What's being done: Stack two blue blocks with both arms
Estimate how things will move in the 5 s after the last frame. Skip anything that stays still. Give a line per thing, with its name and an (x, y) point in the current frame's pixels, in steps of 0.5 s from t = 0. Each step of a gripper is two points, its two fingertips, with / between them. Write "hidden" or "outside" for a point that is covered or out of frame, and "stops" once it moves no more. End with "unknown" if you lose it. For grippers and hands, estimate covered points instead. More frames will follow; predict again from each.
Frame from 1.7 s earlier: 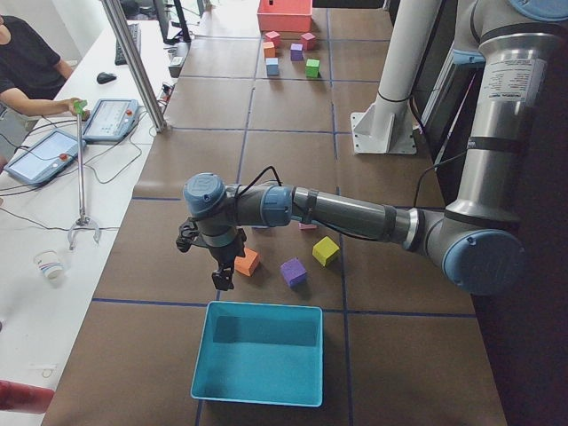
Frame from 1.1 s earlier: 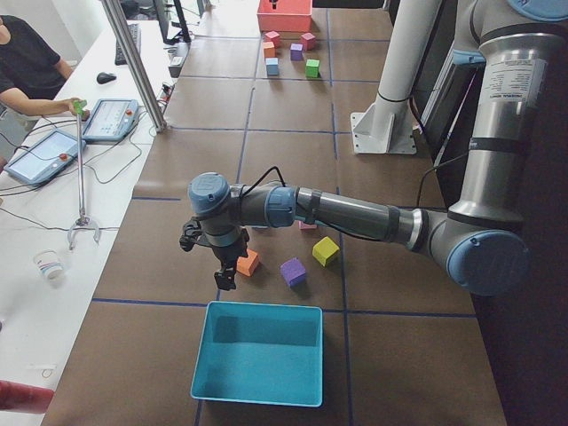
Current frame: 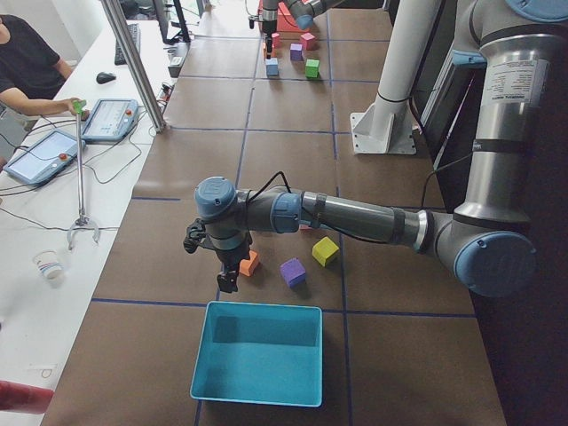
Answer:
light blue block: (272, 67) (272, 67) (271, 67) (271, 69) (270, 86) (269, 112) (270, 118) (271, 124) stops
light blue block: hidden hidden hidden hidden hidden (260, 217) (260, 217) (260, 217) (260, 217) (260, 215) (257, 199)
left gripper: (228, 290)/(238, 260) (229, 288)/(239, 259) (230, 286)/(240, 257) (232, 283)/(241, 254) (232, 278)/(241, 250) (232, 272)/(241, 245) (238, 256)/(247, 232) (245, 240)/(252, 219) (250, 228)/(256, 211) (254, 218)/(259, 203) (252, 203)/(257, 189)
right gripper: (269, 57)/(270, 48) (269, 67)/(271, 58) (270, 71)/(271, 62) (268, 73)/(271, 64) (267, 91)/(269, 81) (264, 116)/(267, 106) (263, 117)/(266, 106) (262, 119)/(266, 106) (261, 87)/(264, 77) (260, 51)/(263, 42) (261, 48)/(264, 39)

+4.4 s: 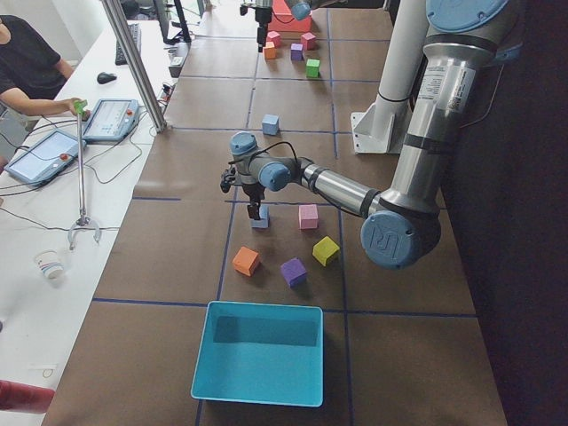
light blue block: (260, 217) (257, 201) (255, 185) (254, 168) (260, 147) (266, 125) (270, 113) stops
left gripper: (255, 219)/(259, 205) (252, 204)/(257, 191) (250, 189)/(255, 176) (250, 173)/(254, 160) (257, 151)/(260, 140) (263, 129)/(266, 119) (267, 116)/(270, 107) stops
right gripper: (260, 51)/(263, 43) (261, 49)/(264, 40) (262, 46)/(265, 37) (263, 42)/(266, 34) (265, 37)/(267, 29) (267, 32)/(269, 25) stops

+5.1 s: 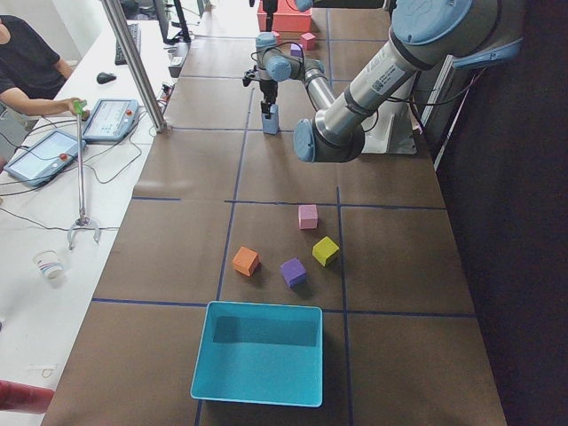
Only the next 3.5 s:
left gripper: (267, 117)/(270, 106) (249, 138)/(258, 124) (231, 159)/(246, 143) (214, 187)/(233, 168) (201, 242)/(222, 217) (195, 264)/(215, 237) (196, 263)/(215, 235) (210, 272)/(225, 242)

